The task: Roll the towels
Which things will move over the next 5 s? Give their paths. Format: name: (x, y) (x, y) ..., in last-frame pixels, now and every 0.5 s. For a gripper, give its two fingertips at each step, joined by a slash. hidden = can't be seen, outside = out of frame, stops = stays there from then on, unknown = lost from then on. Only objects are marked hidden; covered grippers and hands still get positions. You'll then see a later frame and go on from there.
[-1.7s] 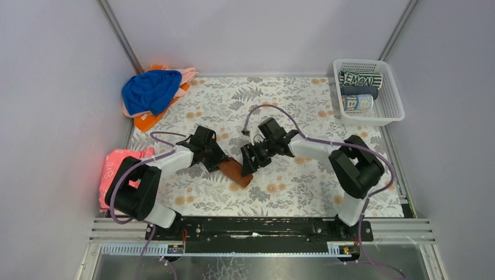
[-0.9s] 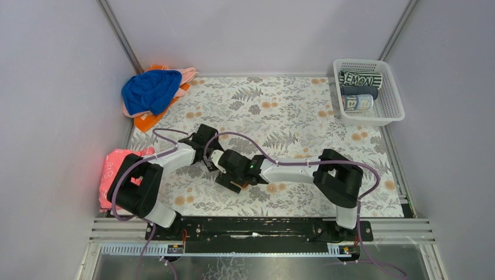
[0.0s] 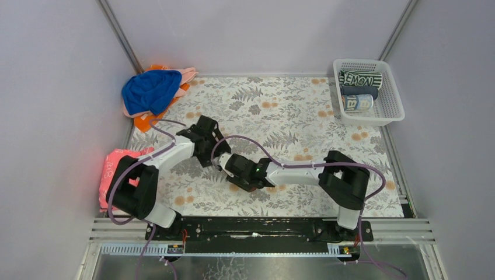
brown rolled towel: (238, 176) (289, 147) (340, 119) (368, 111) (367, 112) (363, 112) (362, 113) (362, 114) stops
robot's left gripper: (213, 162)/(229, 152) (181, 133)/(200, 120) (171, 131)/(193, 120) (168, 132)/(190, 121) (167, 134)/(188, 123) (167, 136)/(188, 124) (166, 137)/(186, 125) (166, 137)/(186, 125) (165, 138)/(185, 125) (165, 138)/(185, 125) (160, 135)/(181, 120)
robot's right gripper: (244, 184)/(247, 177) (276, 157)/(282, 153) (342, 110)/(350, 112) (372, 106)/(379, 109) (361, 113)/(367, 117) (353, 113)/(357, 118) (351, 112)/(355, 118) (346, 107)/(357, 121) (349, 102)/(361, 117) (352, 106)/(363, 117) (348, 97)/(365, 109)

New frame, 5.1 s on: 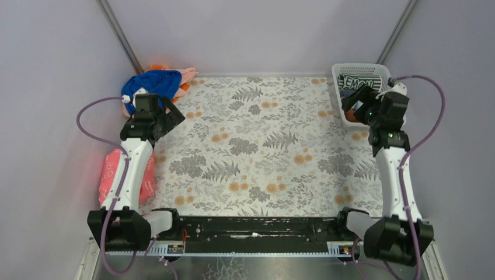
blue towel: (150, 91) (150, 91) (150, 91) (150, 91) (150, 91) (150, 91) (150, 91) (149, 91) (146, 91) (150, 88) (173, 105)
robot's left gripper: (160, 132)/(180, 117) (159, 122)/(179, 107) (160, 127)/(184, 117) (166, 128)/(190, 119) (170, 129)/(194, 120) (165, 121)/(188, 111) (159, 97)/(179, 88) (161, 96)/(170, 93) (157, 86)/(158, 85) (173, 68)/(175, 68) (224, 55)/(226, 55)
robot's right gripper: (343, 99)/(361, 110) (339, 124)/(365, 125) (337, 130)/(363, 131) (335, 131)/(360, 132) (331, 133)/(356, 132) (329, 133)/(354, 132) (327, 135)/(351, 133) (323, 136)/(347, 134) (322, 137)/(346, 133) stops

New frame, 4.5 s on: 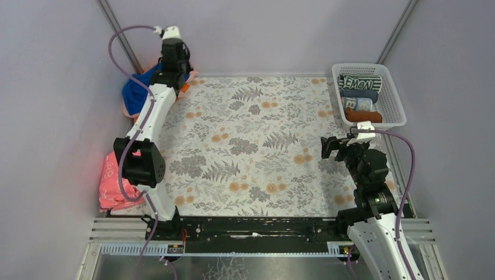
blue towel: (150, 88) (175, 107) (201, 125) (226, 143) (228, 144) (237, 144) (261, 142) (261, 142) (260, 142) (255, 142) (251, 143)
robot's left gripper: (179, 63)/(181, 63) (224, 62)/(226, 62) (174, 128)/(190, 123) (186, 155)/(205, 147) (194, 169)/(212, 159) (192, 173)/(209, 162) (188, 156)/(206, 145) (206, 176)/(217, 171) (216, 174)/(217, 173) (181, 131)/(182, 130) (168, 136)/(169, 135)
robot's right gripper: (322, 137)/(346, 133) (319, 138)/(342, 133) (301, 140)/(319, 136) (285, 139)/(296, 140) (270, 137)/(277, 140) (295, 120)/(295, 120) (307, 124)/(318, 125) (301, 134)/(314, 134) (298, 135)/(312, 135) (298, 137)/(311, 137) (303, 141)/(317, 143)

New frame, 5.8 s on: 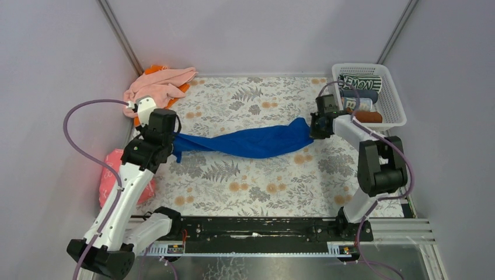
blue towel: (249, 142) (234, 135) (235, 147) stops
robot's left gripper: (155, 134)/(156, 134) (145, 128)/(146, 127) (164, 135)/(165, 135) stops
robot's right gripper: (312, 137)/(312, 137) (333, 94)/(334, 94) (313, 105)/(321, 106) (311, 128)/(316, 128) (305, 128)/(310, 130) (305, 123)/(309, 126) stops

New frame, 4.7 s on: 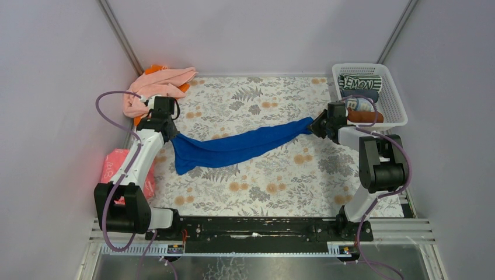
blue towel: (236, 147) (236, 147) (236, 147) (243, 135) (250, 133) (256, 150) (257, 150) (255, 142) (255, 148) (255, 152) (255, 154)
robot's left gripper: (166, 136)/(166, 135) (166, 135)/(166, 135) (166, 135)/(166, 135) (159, 123)/(160, 123) (128, 117)/(129, 116) (152, 128)/(153, 127) (176, 125)/(177, 125) (176, 119)/(176, 119) (171, 132)/(171, 132) (169, 153)/(170, 153) (168, 162)/(169, 162)
robot's right gripper: (308, 126)/(309, 128) (306, 126)/(307, 128) (306, 127)/(306, 127) (335, 97)/(335, 97) (370, 99)/(370, 99) (359, 104)/(359, 104) (328, 114)/(328, 114) (328, 103)/(328, 103) (332, 117)/(332, 117) (334, 146)/(334, 146) (338, 154)/(338, 154)

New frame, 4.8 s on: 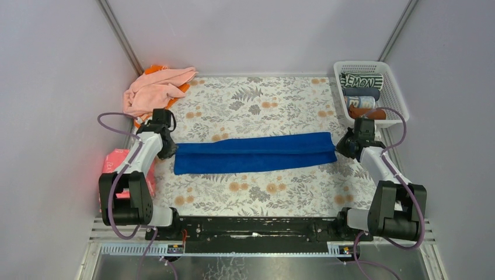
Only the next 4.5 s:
robot's left gripper: (167, 156)/(168, 156) (167, 171)/(176, 165) (159, 168)/(174, 153) (170, 158)/(178, 149) (175, 148)/(179, 144) (171, 148)/(179, 141) (178, 147)/(188, 139) (174, 146)/(184, 139) (171, 146)/(185, 136) (167, 140)/(185, 128)
robot's right gripper: (338, 149)/(338, 149) (337, 160)/(337, 160) (335, 150)/(343, 156) (319, 146)/(325, 151) (324, 151)/(330, 157) (327, 150)/(334, 157) (315, 129)/(323, 133) (318, 134)/(327, 138) (323, 131)/(334, 134) (329, 143)/(341, 145)

